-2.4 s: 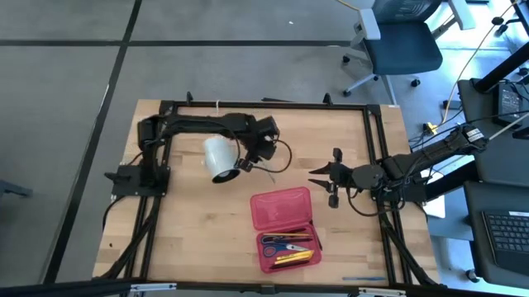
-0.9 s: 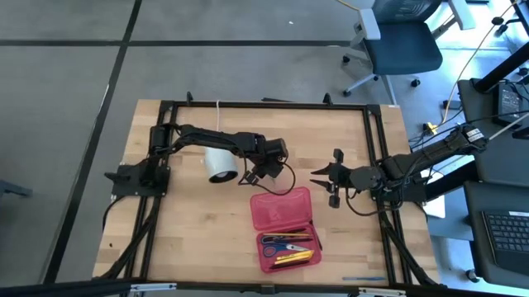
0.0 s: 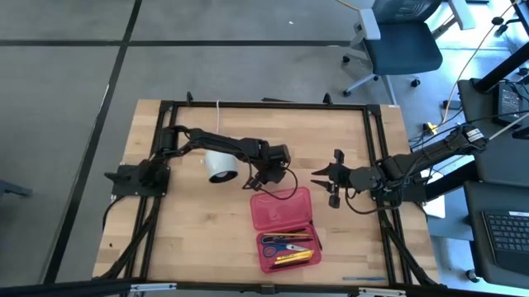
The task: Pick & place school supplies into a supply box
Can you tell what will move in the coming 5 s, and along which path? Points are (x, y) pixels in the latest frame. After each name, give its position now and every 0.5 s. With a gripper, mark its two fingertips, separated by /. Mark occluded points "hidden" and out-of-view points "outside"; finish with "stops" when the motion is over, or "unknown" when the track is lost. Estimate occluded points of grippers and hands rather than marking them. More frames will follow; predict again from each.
light teal pen: hidden hidden hidden hidden hidden (249, 174) (252, 162) hidden hidden hidden hidden
robot's left gripper: (276, 174)/(271, 180) (275, 178)/(271, 182) (272, 181)/(271, 182) (272, 183)/(272, 183) (275, 181)/(275, 181) (277, 175)/(277, 175) (281, 163)/(281, 163) (298, 164)/(298, 164) (307, 211)/(307, 211) (313, 242)/(313, 242) (307, 244)/(307, 244)
robot's right gripper: (311, 181)/(312, 174) (311, 181)/(312, 175) (311, 181)/(312, 175) (311, 181)/(312, 175) (311, 181)/(312, 175) (311, 181)/(312, 175) (311, 181)/(312, 175) (316, 177)/(317, 171) (320, 181)/(322, 176) (339, 203)/(341, 199) (337, 229)/(337, 225)

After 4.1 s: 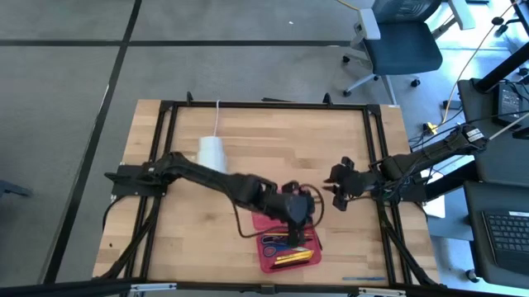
pink supply box: (285, 229) (284, 229) (282, 229) (272, 228) (261, 226) stops
light teal pen: hidden hidden (274, 238) (265, 237) (256, 237) stops
robot's left gripper: (311, 219)/(311, 219) (312, 243)/(312, 243) (306, 242)/(306, 242) (293, 237)/(293, 238) (281, 240)/(281, 241) (282, 239)/(282, 240) (283, 236)/(282, 241) (282, 237)/(282, 242) (282, 237)/(282, 243) (286, 239)/(286, 244) (288, 235)/(288, 242)
robot's right gripper: (322, 187)/(324, 182) (339, 208)/(341, 204) (339, 239)/(337, 234) (347, 252)/(344, 246) (346, 244)/(345, 237) (350, 261)/(350, 255) (354, 280)/(353, 272) (357, 282)/(356, 276) (356, 281)/(355, 274) (354, 276)/(354, 275) (353, 274)/(353, 273)

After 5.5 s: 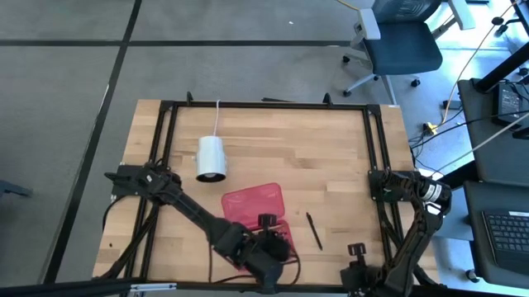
blue pen: hidden (319, 269) hidden hidden hidden hidden hidden hidden (266, 238) stops
robot's left gripper: (283, 241)/(283, 248) (274, 244)/(273, 251) (251, 243)/(250, 251) (255, 259)/(252, 267) (243, 225)/(243, 233) (216, 196)/(215, 204) (203, 187)/(203, 195) (199, 192)/(199, 200) (193, 198)/(193, 205) (192, 215)/(189, 220) (185, 225)/(181, 230)
robot's right gripper: (349, 270)/(349, 269) (309, 272)/(309, 272) (261, 257)/(261, 256) (257, 236)/(257, 235) (259, 239)/(259, 238) (259, 240)/(259, 237) (259, 241)/(259, 238) (261, 245)/(260, 239) (259, 238)/(259, 231) (257, 225)/(258, 217) (265, 208)/(268, 202)

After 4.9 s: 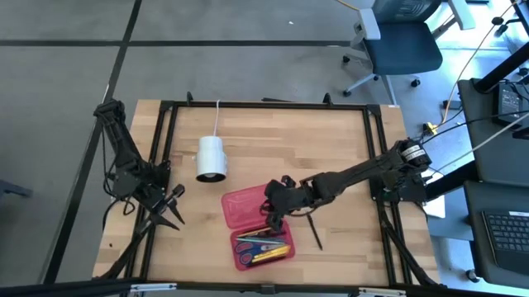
robot's left gripper: (184, 225)/(180, 230) (187, 224)/(183, 228) (182, 229)/(178, 233) (158, 239)/(152, 242) (162, 234)/(156, 237) stops
robot's right gripper: (263, 209)/(265, 203) (267, 200)/(271, 195) (266, 189)/(270, 186) (276, 185)/(281, 182) (308, 206)/(314, 203) (307, 219)/(312, 216) (308, 222)/(313, 219) (310, 222)/(314, 220) (312, 221)/(314, 220) (289, 215)/(290, 214) (242, 222)/(242, 220)

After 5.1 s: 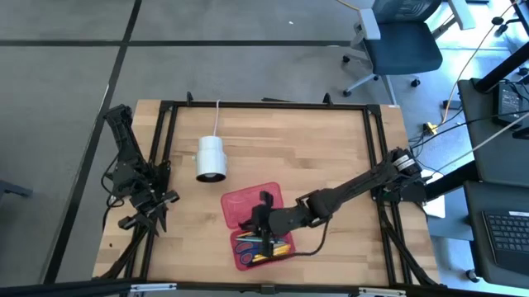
robot's left gripper: (165, 233)/(159, 236) (165, 233)/(159, 236) (165, 233)/(159, 236) (165, 233)/(159, 236) (170, 229)/(165, 233) (185, 213)/(181, 218) (188, 208)/(184, 214) (189, 203)/(187, 208) (194, 193)/(193, 198) (196, 194)/(194, 198) (209, 210)/(207, 215)
robot's right gripper: (242, 227)/(242, 225) (255, 247)/(254, 245) (257, 245)/(257, 243) (261, 248)/(261, 242) (261, 241)/(261, 234) (262, 230)/(260, 222) (252, 211)/(251, 204) (268, 192)/(267, 185) (288, 175)/(289, 170) stops

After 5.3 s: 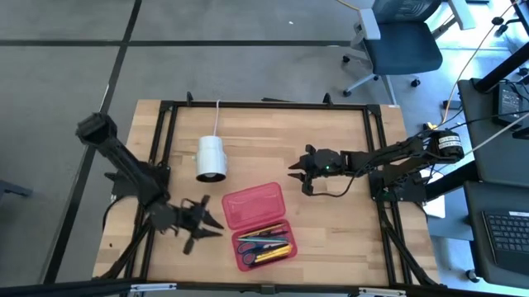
pink supply box: (260, 227) (260, 227) (266, 228) (278, 233) (279, 236) (280, 238) (280, 238) (280, 238) (280, 238) (279, 243) (279, 247)
light teal pen: (258, 241) (259, 241) (267, 241) (274, 246) (276, 250) (278, 254) (279, 255) (279, 255) (279, 255) (277, 257) (277, 259)
blue pen: (268, 239) (269, 239) (273, 242) (280, 248) (281, 251) (282, 254) (283, 254) (283, 254) (283, 254) (281, 257) (280, 259)
black pen: (270, 249) (271, 249) (275, 251) (279, 258) (279, 260) (279, 263) (279, 263) stops
robot's left gripper: (224, 229)/(222, 234) (245, 253)/(244, 258) (260, 250)/(261, 254) (269, 245)/(270, 249) (270, 242)/(272, 246) (271, 240)/(272, 244) (271, 240)/(272, 244) (271, 240)/(272, 244) (271, 240)/(273, 244) (274, 243)/(275, 246) (273, 244)/(273, 249)
robot's right gripper: (288, 174)/(289, 169) (288, 174)/(289, 169) (289, 175)/(290, 169) (290, 178)/(290, 172) (288, 185)/(288, 179) (288, 197)/(286, 191) (295, 192)/(293, 186) (316, 207)/(314, 202) (312, 212)/(308, 207) (308, 219)/(304, 213) (307, 223)/(303, 217)

